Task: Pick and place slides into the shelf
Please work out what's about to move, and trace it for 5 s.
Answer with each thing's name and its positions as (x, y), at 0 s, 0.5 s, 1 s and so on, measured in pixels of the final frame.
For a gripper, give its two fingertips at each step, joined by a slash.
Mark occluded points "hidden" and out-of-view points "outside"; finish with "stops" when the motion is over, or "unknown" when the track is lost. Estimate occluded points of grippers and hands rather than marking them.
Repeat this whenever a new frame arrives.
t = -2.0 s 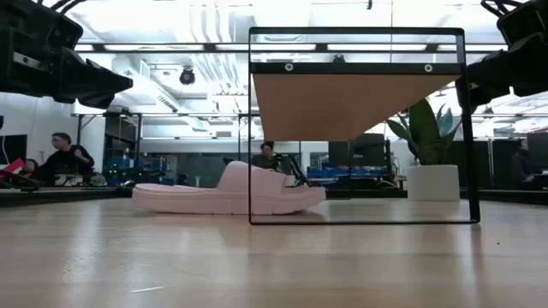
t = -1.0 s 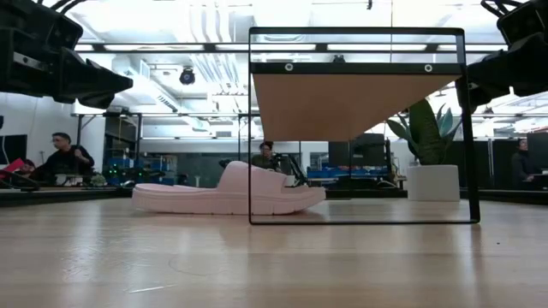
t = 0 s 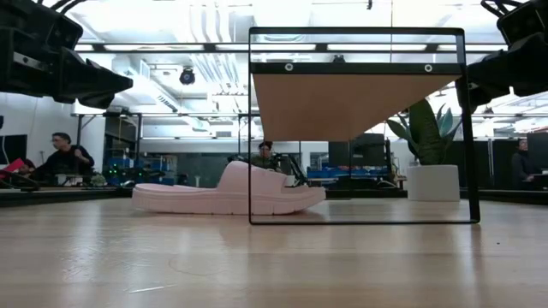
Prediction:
robot's left gripper: (127, 88)/(126, 88) (127, 88)/(126, 88) (127, 88)/(126, 88) (127, 88)/(126, 88) (127, 88)/(126, 88) (127, 88)/(126, 88) (127, 88)/(126, 88) (129, 77)/(128, 77) (125, 22)/(124, 21) (135, 33)/(128, 29) (141, 40)/(131, 33)
robot's right gripper: (465, 71)/(465, 71) (465, 71)/(465, 71) (465, 71)/(465, 71) (465, 70)/(465, 70) (465, 71)/(465, 71) (465, 70)/(465, 70) (465, 71)/(465, 71) (460, 25)/(460, 25) outside outside outside

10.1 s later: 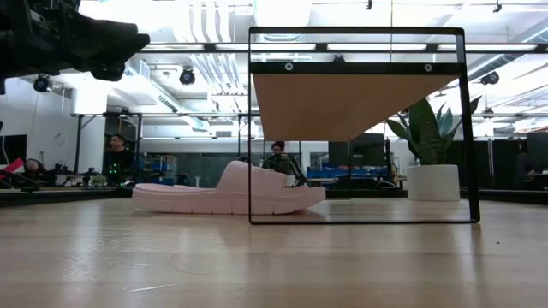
dark green slide sandal: hidden hidden hidden hidden hidden hidden hidden hidden hidden (240, 7) (290, 41)
robot's right gripper: outside outside outside outside outside outside outside outside outside outside (329, 17)/(329, 17)

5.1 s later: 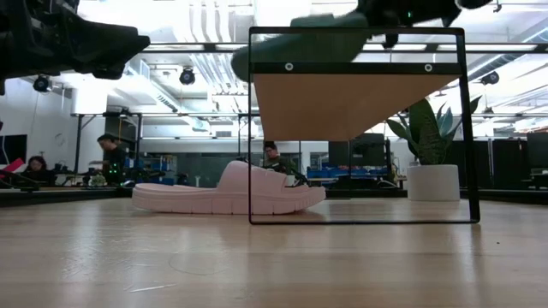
dark green slide sandal: (301, 48) (300, 97) (304, 105) (306, 107) (309, 109) hidden hidden hidden hidden hidden hidden
robot's right gripper: (331, 29)/(331, 29) (327, 72)/(327, 72) (334, 83)/(334, 83) (337, 93)/(336, 92) (344, 91)/(341, 87) (346, 90)/(345, 87) (355, 64)/(355, 62) (361, 83)/(358, 82) (360, 106)/(360, 106) (342, 116)/(342, 116) (338, 112)/(338, 112)

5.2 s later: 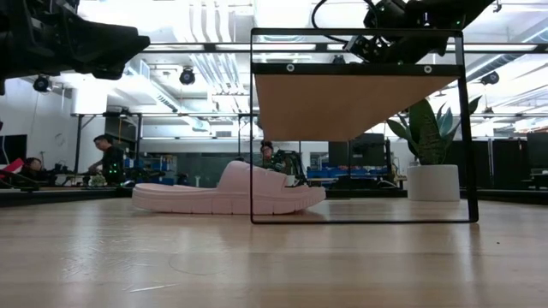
dark green slide sandal: hidden hidden hidden hidden hidden hidden hidden hidden hidden (125, 22) (176, 4)
robot's left gripper: (148, 46)/(138, 41) (148, 46)/(138, 41) (148, 46)/(138, 41) (112, 91)/(100, 64) outside outside outside outside outside outside outside
robot's right gripper: (336, 111)/(336, 111) (337, 109)/(336, 109) (346, 55)/(342, 56) (356, 29)/(351, 32) (345, 54)/(341, 56) (343, 58)/(339, 61) (343, 59)/(339, 61) (346, 63)/(342, 65) (343, 59)/(340, 61) (337, 20)/(333, 22) outside

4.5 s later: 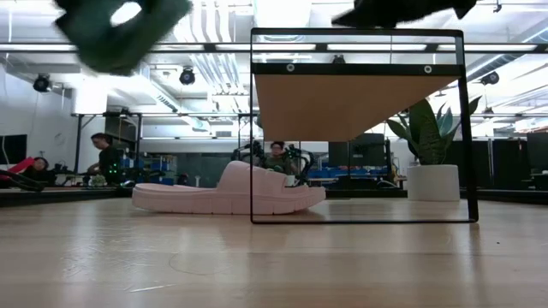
dark green slide sandal: (125, 22) (176, 4) (192, 3) (199, 7) (207, 11) (210, 8) (202, 3) (230, 3) (291, 23) (312, 66) (319, 86)
robot's right gripper: (337, 20)/(333, 22) outside outside outside outside outside outside outside outside (369, 38)/(368, 36) (373, 73)/(372, 72)

